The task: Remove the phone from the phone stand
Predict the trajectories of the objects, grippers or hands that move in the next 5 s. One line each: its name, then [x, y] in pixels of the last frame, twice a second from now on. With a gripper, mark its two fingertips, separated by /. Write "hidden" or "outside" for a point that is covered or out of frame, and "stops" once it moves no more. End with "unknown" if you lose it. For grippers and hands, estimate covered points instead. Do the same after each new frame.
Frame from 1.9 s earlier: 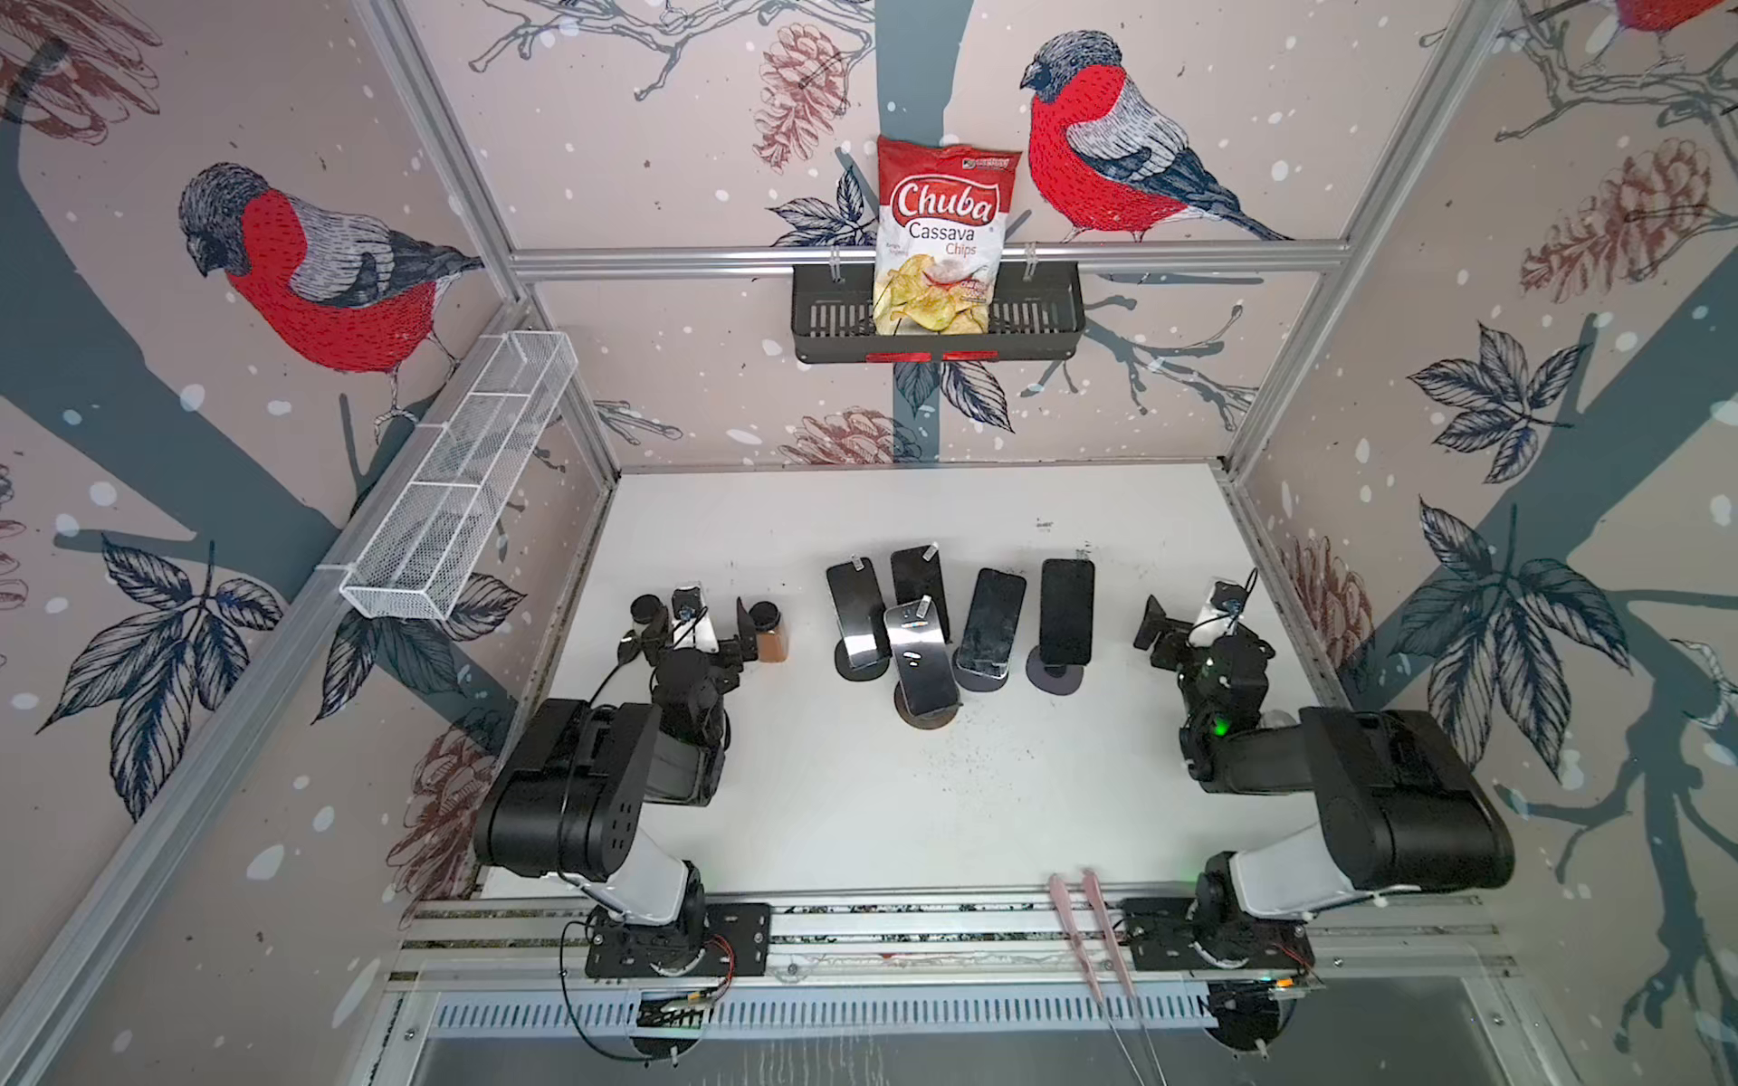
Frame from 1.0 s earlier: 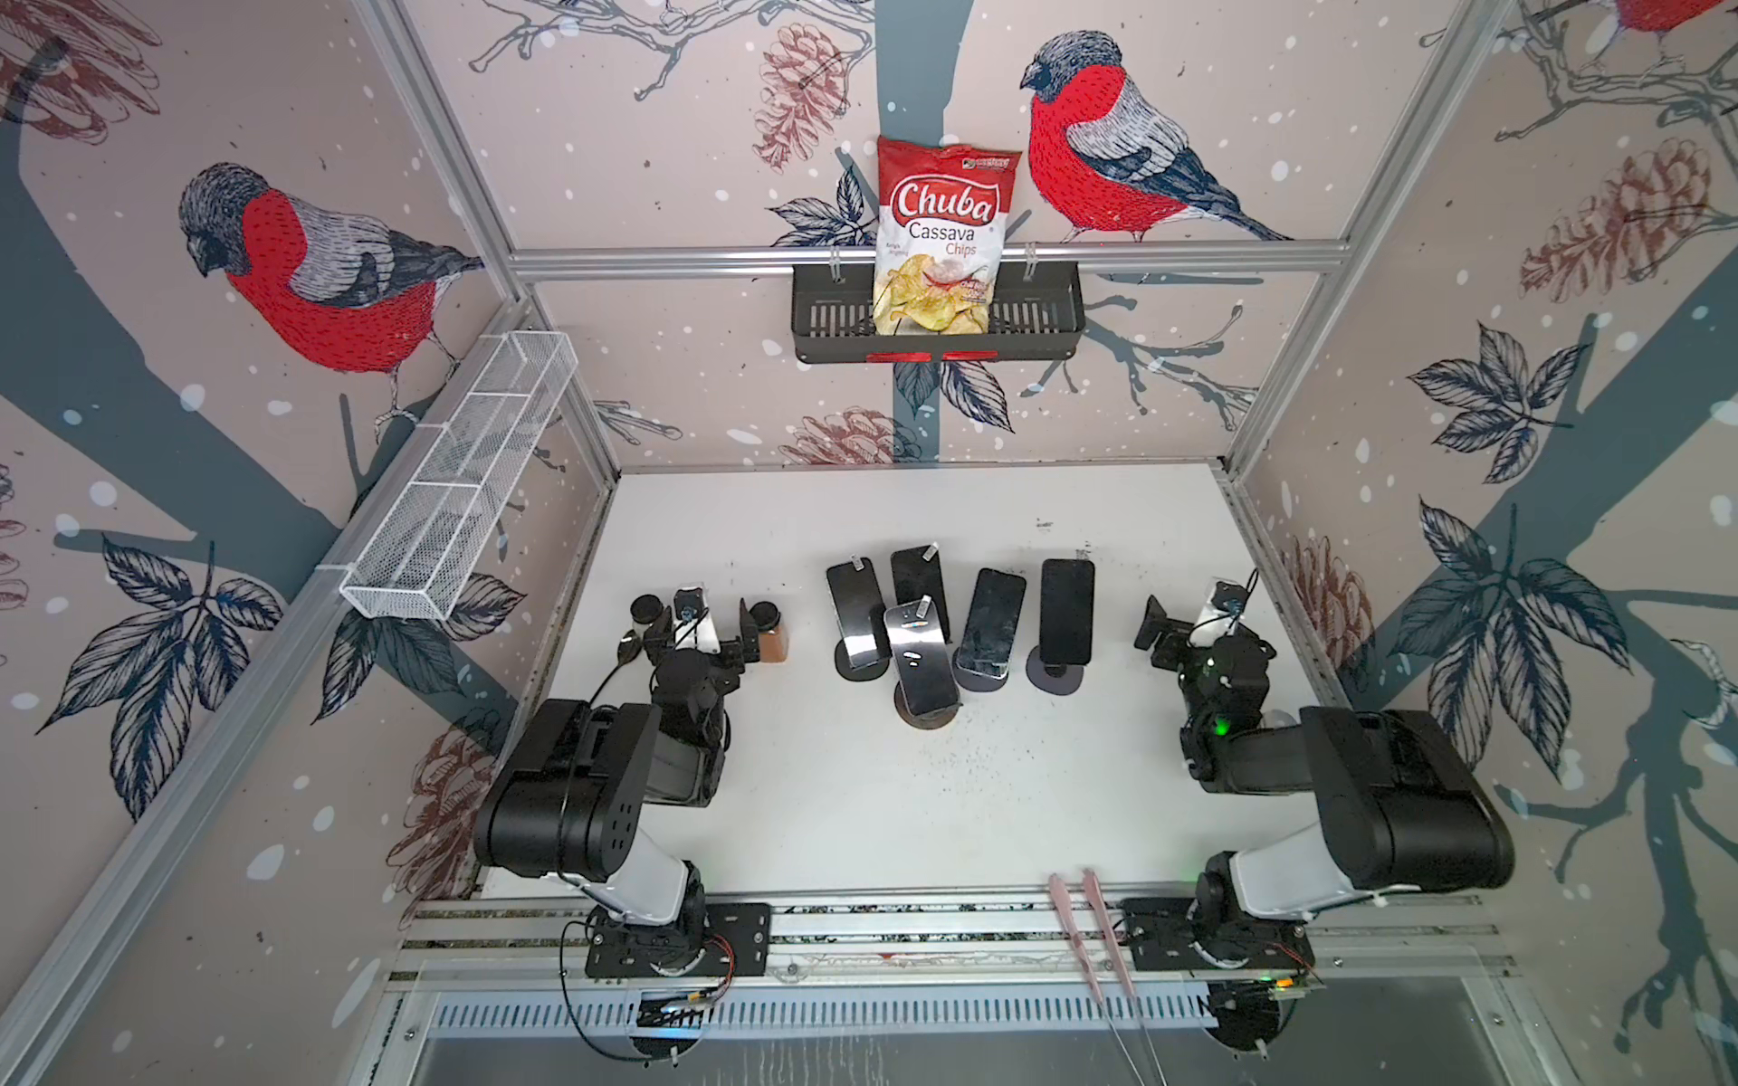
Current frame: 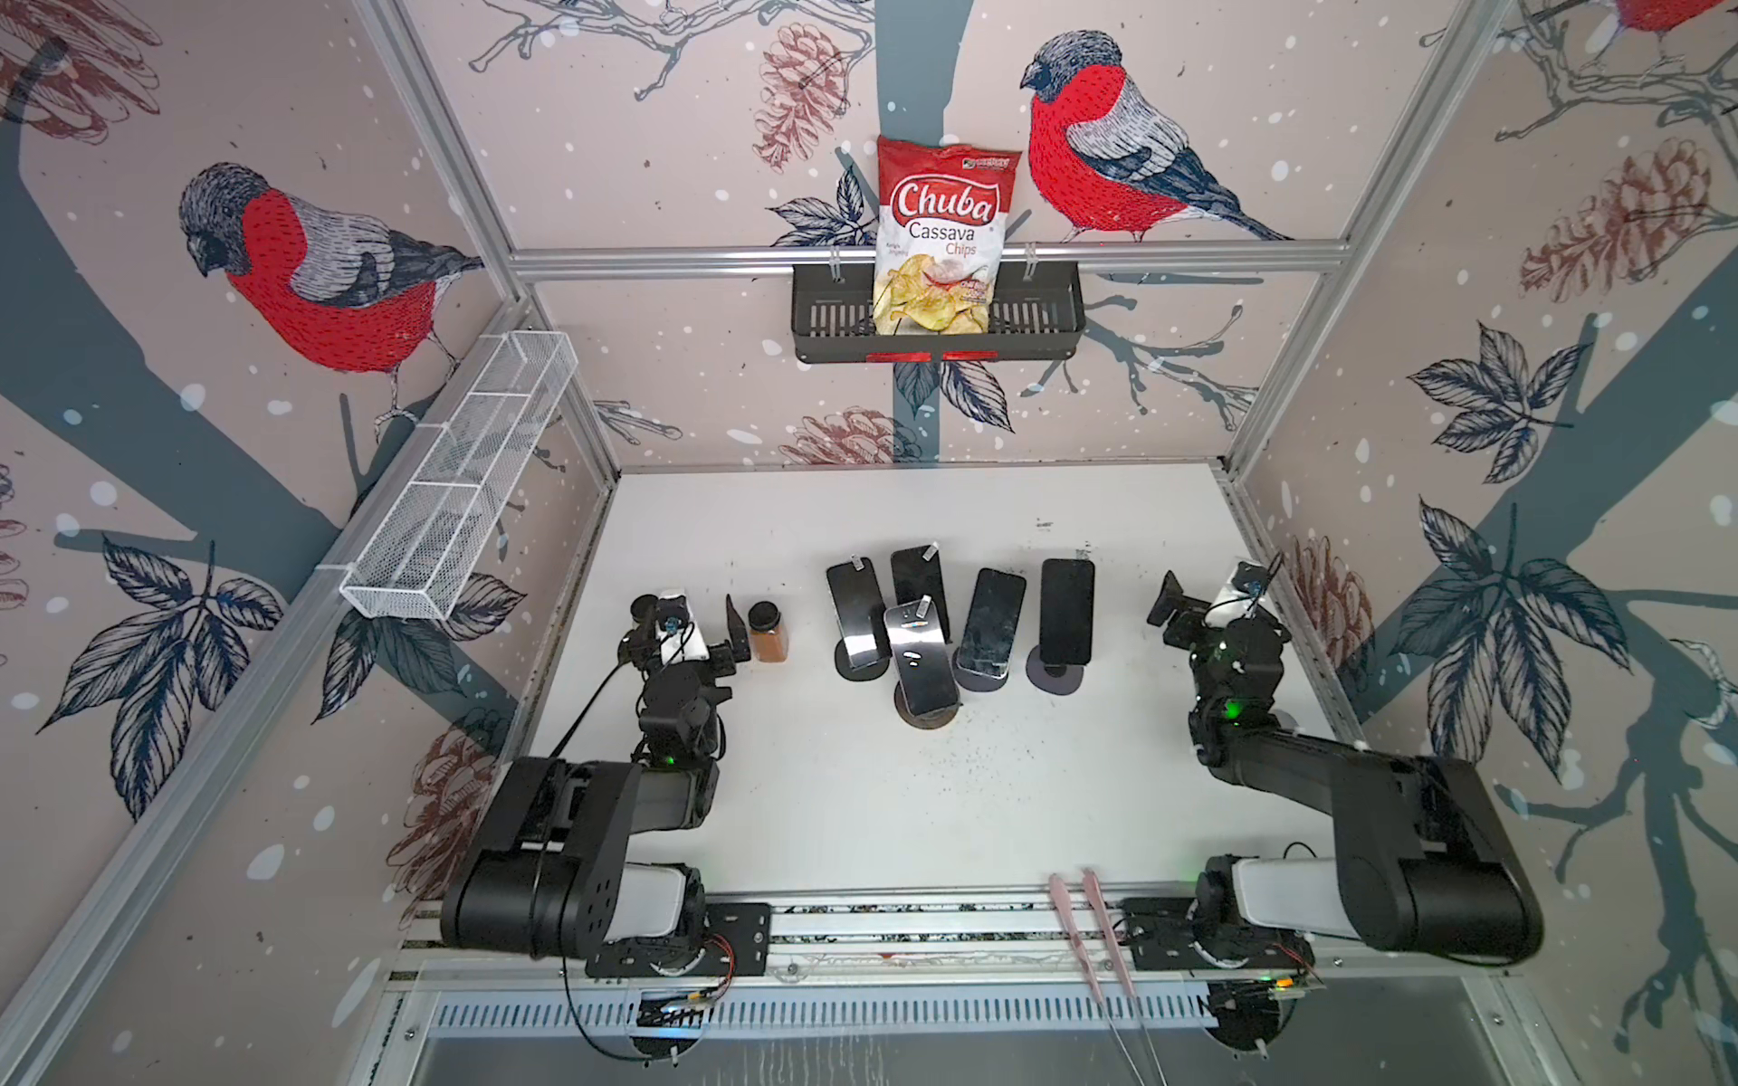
black phone: [1067, 611] [1067, 611] [1067, 611] [1067, 611] [1067, 611] [1067, 611] [1067, 611] [1067, 599] [1111, 571] [1132, 588] [1106, 579]
robot's left gripper: [655, 609]/[727, 599] [661, 597]/[733, 578] [744, 643]/[811, 630] [783, 642]/[847, 633] [797, 623]/[862, 622] [801, 621]/[865, 620] [811, 619]/[873, 619] [815, 620]/[877, 622] [832, 622]/[890, 630] stops
robot's right gripper: [1169, 576]/[1238, 594] [1180, 525]/[1244, 560] [1100, 563]/[1166, 584] [1056, 600]/[1122, 608] [1031, 609]/[1098, 610] [1035, 607]/[1102, 607] [1040, 612]/[1088, 613] [1040, 607]/[1089, 608] [1080, 562]/[1131, 569] [1125, 578]/[1175, 588] [1088, 573]/[1133, 578]

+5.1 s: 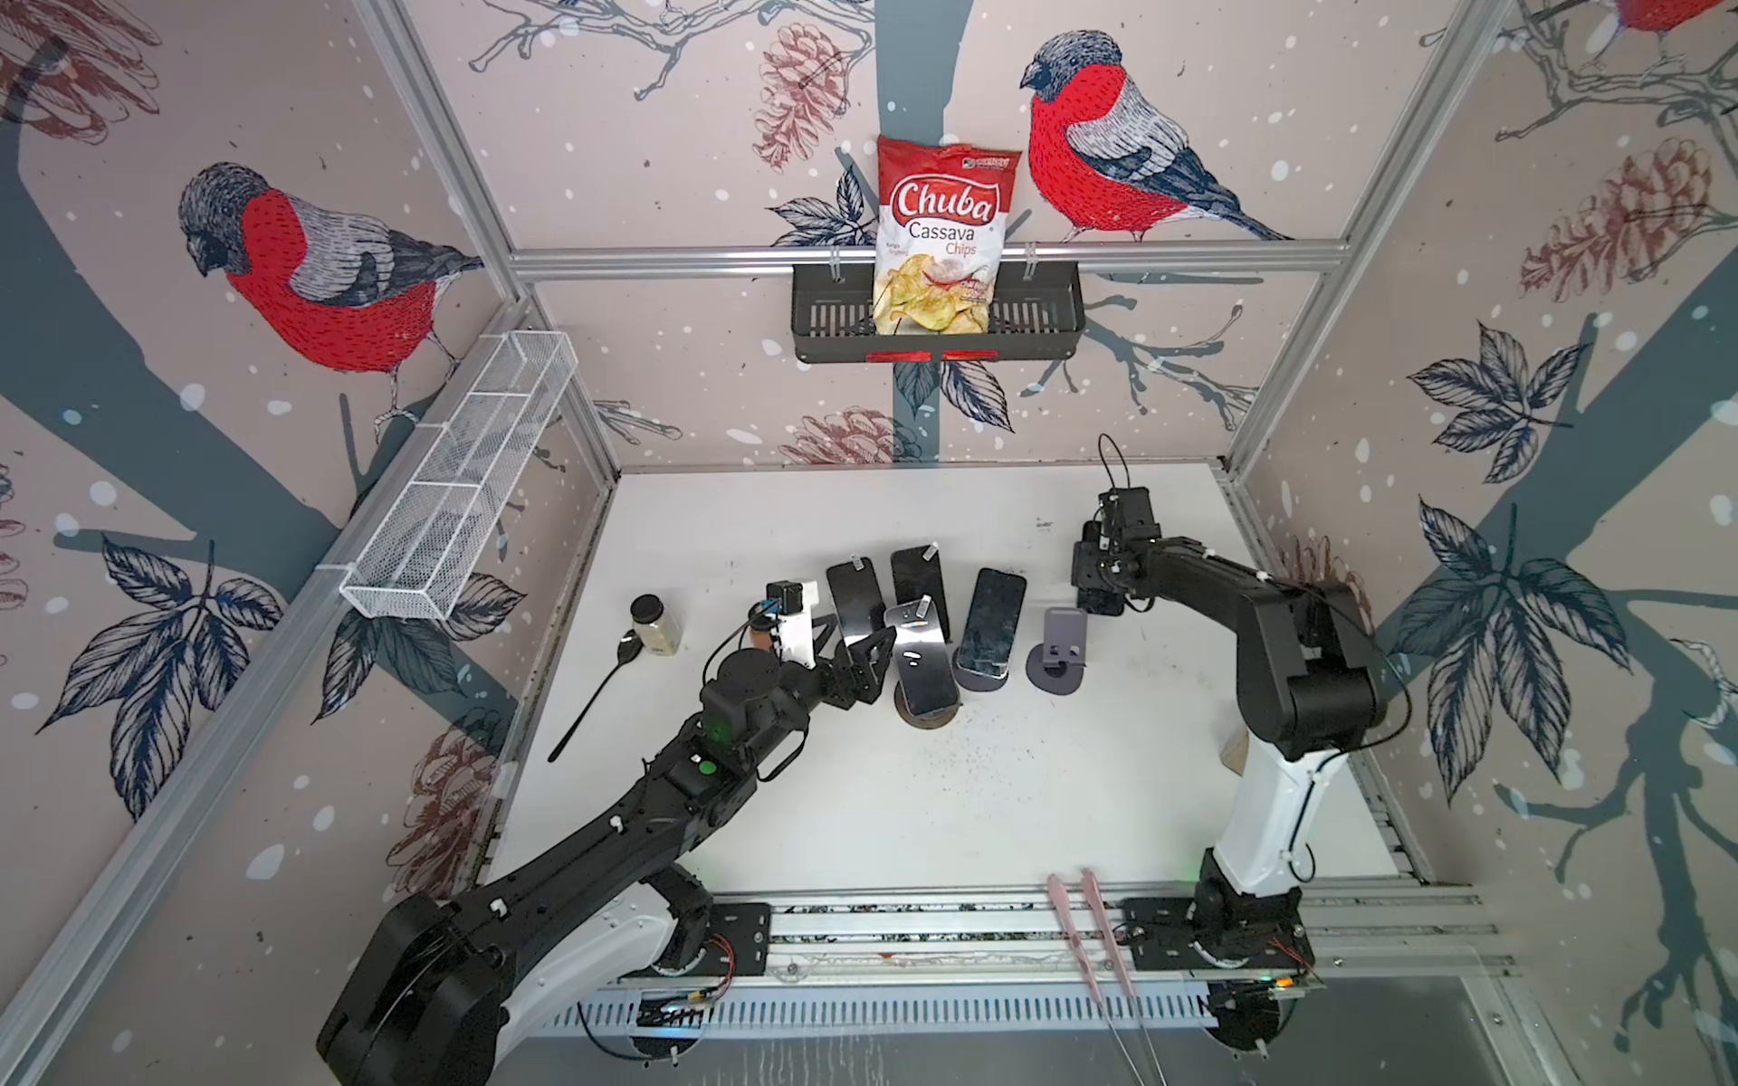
purple-grey phone stand: [1059, 652] [1059, 652] [1059, 652] [1059, 652] [1059, 652] [1059, 652] [1059, 652] [1059, 652] [1059, 652] [1069, 632] [1083, 587]
robot's right gripper: [1080, 567]/[1124, 571] [1063, 561]/[1104, 562] [1059, 558]/[1099, 558] [1058, 541]/[1107, 545] [1069, 536]/[1132, 548] [1051, 602]/[1118, 609] [1037, 629]/[1103, 634] [1037, 628]/[1095, 634] [1047, 626]/[1083, 630] [1057, 606]/[1098, 609] [1083, 569]/[1124, 574]

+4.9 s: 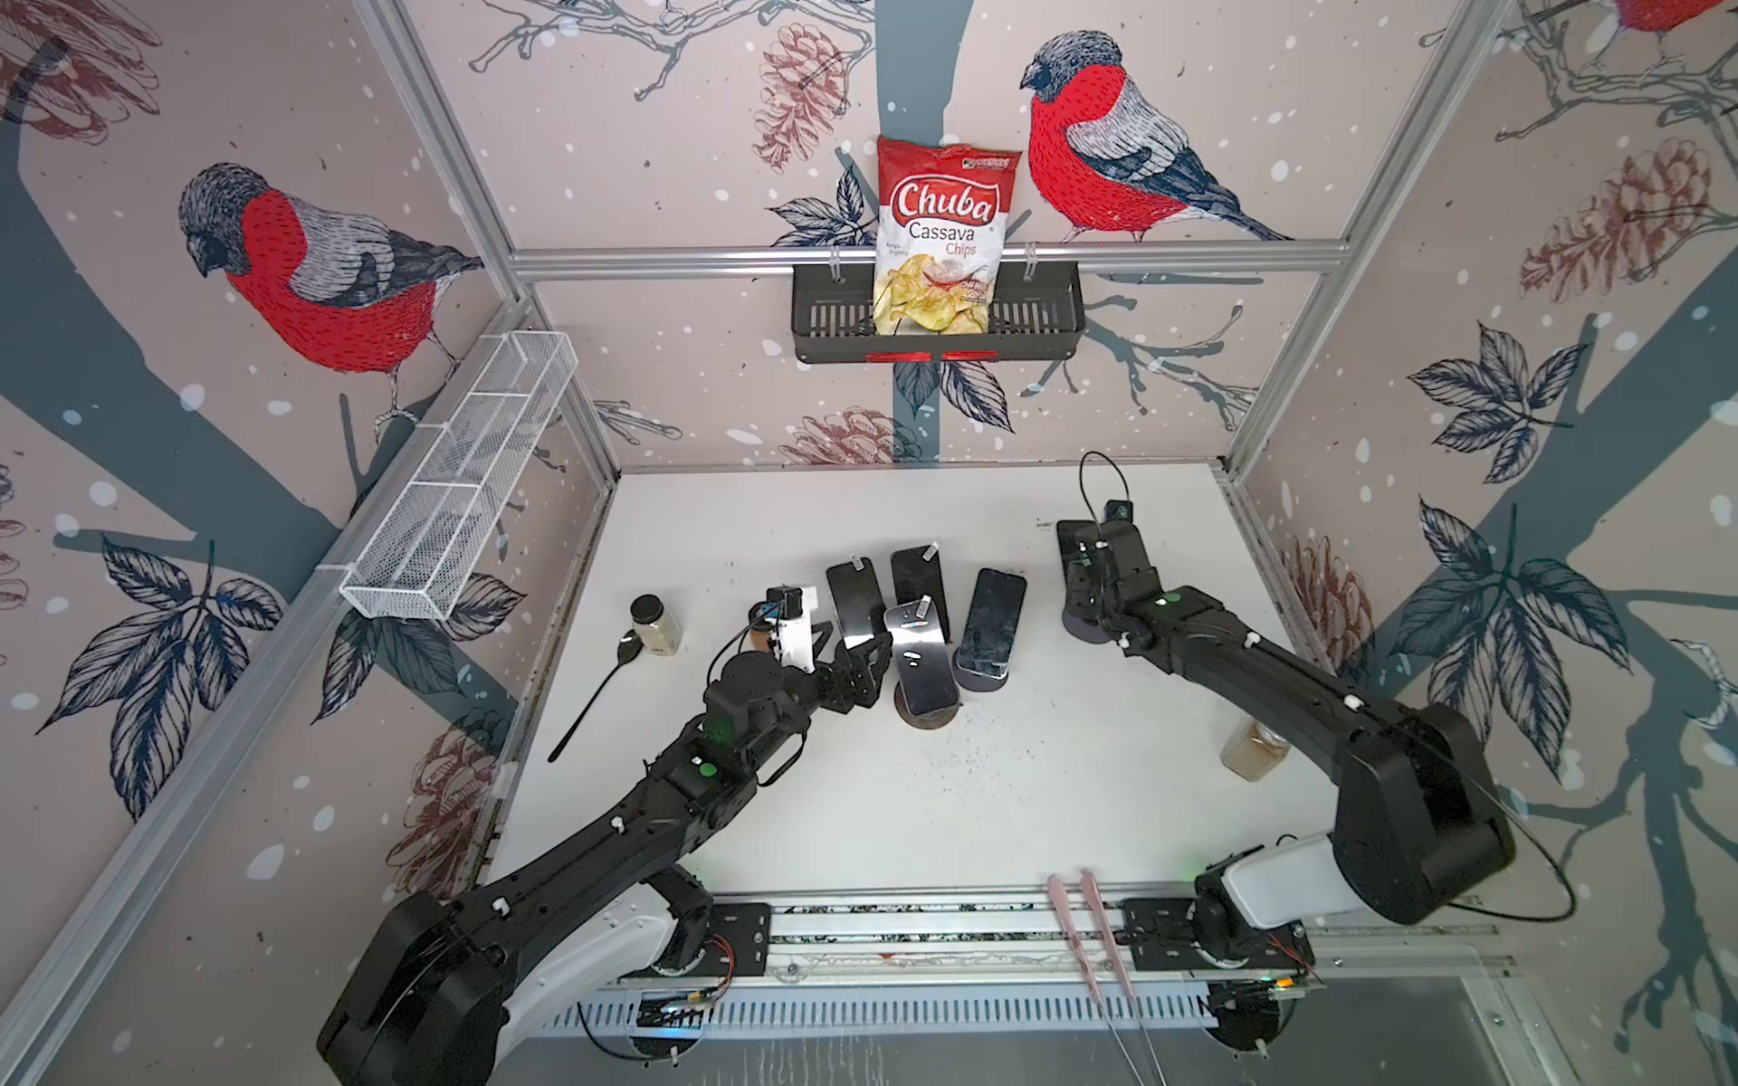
purple-grey phone stand: [1089, 600] [1065, 552] [1043, 528] stops
robot's right gripper: [1079, 576]/[1120, 580] [1057, 526]/[1095, 528] [1020, 508]/[1055, 503] [1018, 507]/[1050, 503] [1010, 517]/[1051, 512] [1020, 490]/[1073, 489] [1040, 532]/[1098, 538] [1026, 567]/[1089, 570] [994, 588]/[1060, 594] [969, 586]/[1035, 592] [961, 604]/[1026, 607]

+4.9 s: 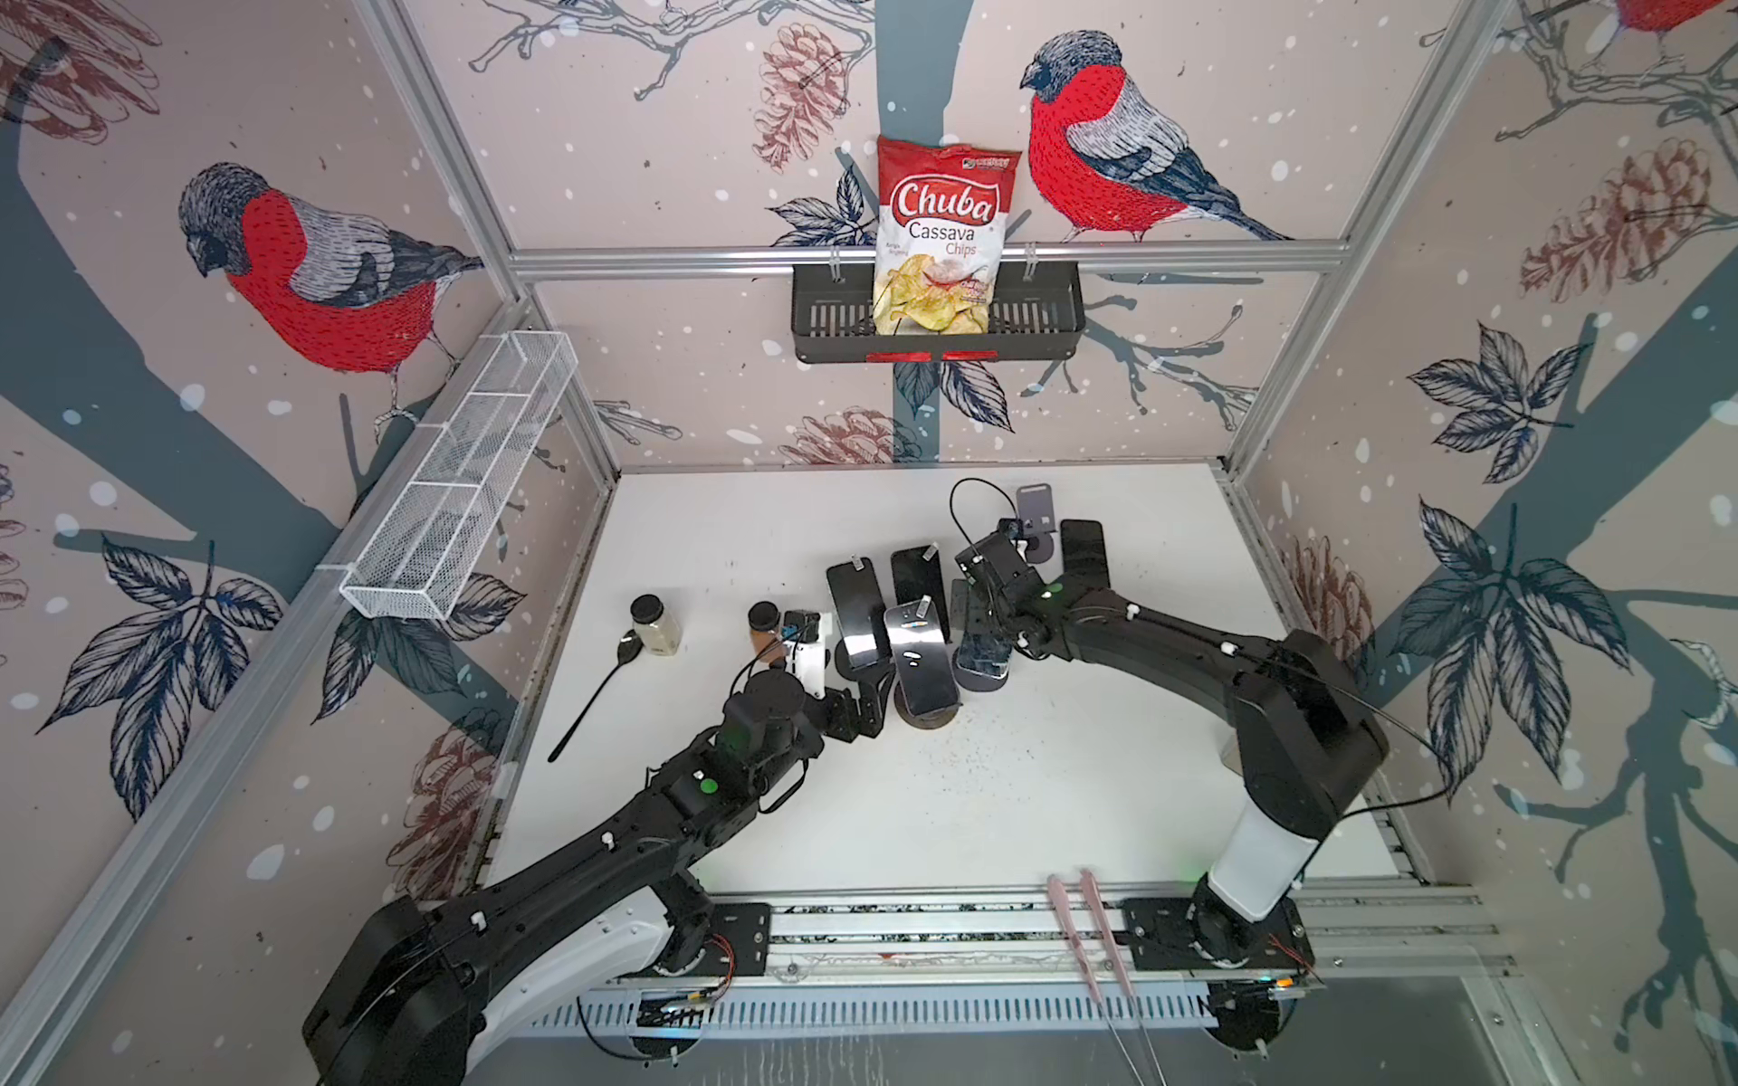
dark blue phone: [991, 622] [991, 622] [990, 620] [1005, 606] [1055, 616] [1097, 646] stops
robot's right gripper: [962, 600]/[1027, 603] [964, 607]/[1019, 610] [966, 608]/[1014, 611] [978, 587]/[1026, 591] [1043, 584]/[1092, 593] [1077, 632]/[1124, 643] [1069, 632]/[1114, 643] [1065, 624]/[1110, 634] [1065, 631]/[1114, 641] [1064, 631]/[1113, 637] [1069, 627]/[1121, 628]

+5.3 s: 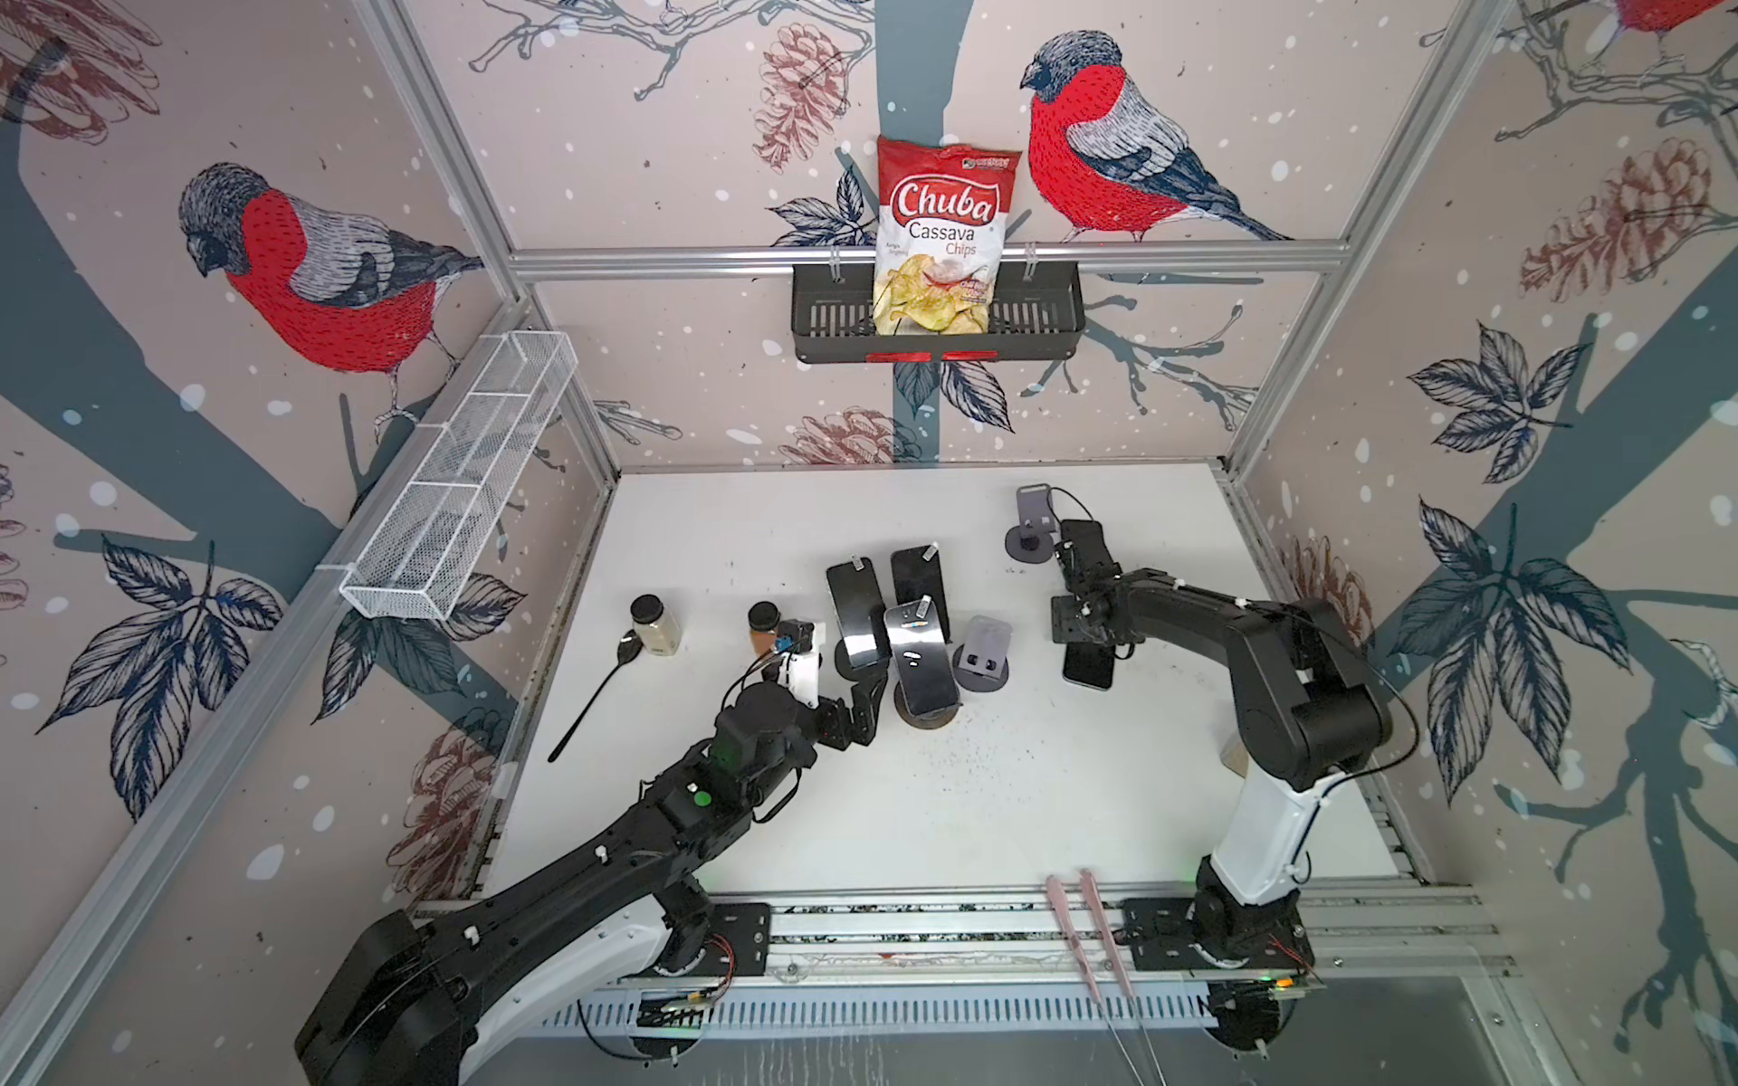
purple-grey phone stand: [983, 652] [983, 652] [983, 652] [983, 652] [983, 652] [983, 652] [985, 620] [987, 581] [975, 557] stops
robot's right gripper: [1066, 628]/[1119, 627] [1042, 590]/[1099, 592] [993, 605]/[1056, 609] [963, 617]/[1024, 620] [957, 626]/[1007, 628] [962, 630]/[1001, 632] [979, 607]/[1017, 607] [970, 566]/[1004, 563] [953, 545]/[985, 539] [952, 548]/[993, 541] [952, 506]/[1003, 498]

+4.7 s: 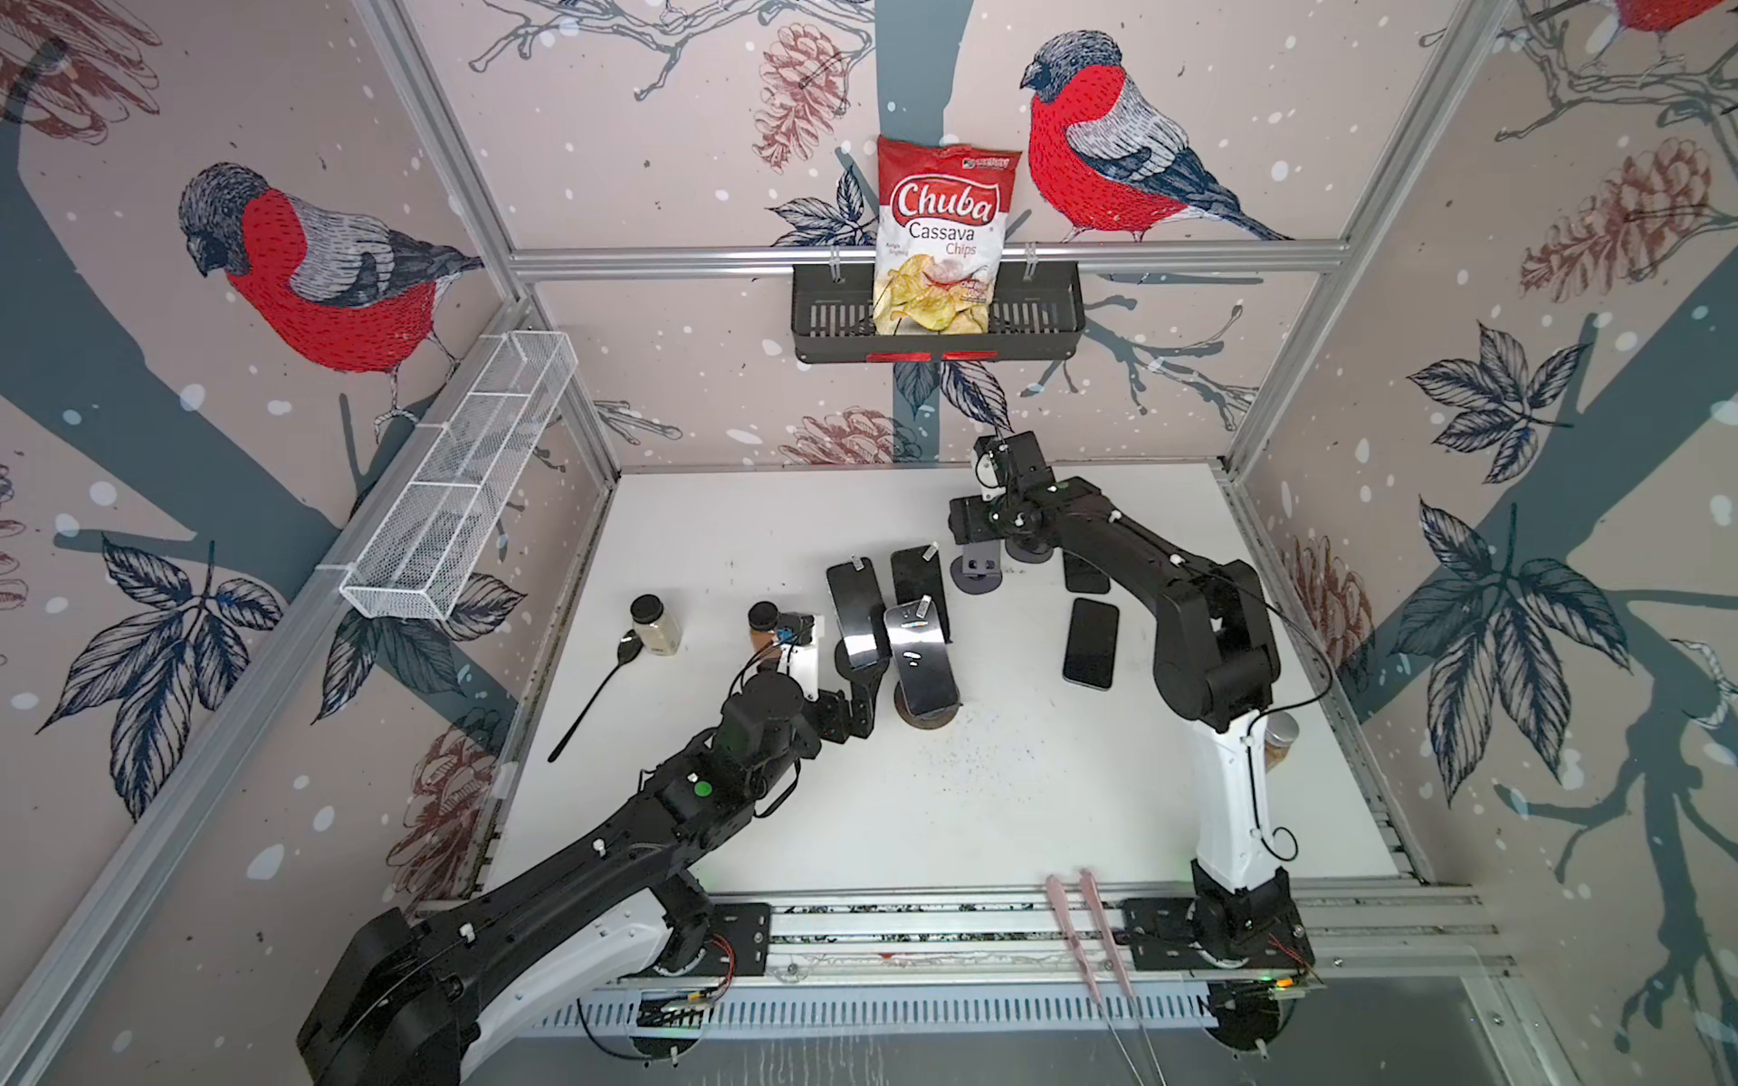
glossy dark phone: [921, 657] [921, 657] [921, 657] [921, 657] [921, 657] [921, 657] [921, 657] [921, 655] [926, 643] [944, 624] [1010, 619]
robot's right gripper: [948, 524]/[995, 516] [954, 515]/[1011, 506] [956, 578]/[1019, 563] [946, 623]/[1011, 603] [913, 663]/[976, 639] [896, 674]/[958, 649] [892, 679]/[951, 655] [898, 677]/[941, 658] [897, 670]/[942, 652] [921, 638]/[967, 624] [985, 631]/[1033, 624]

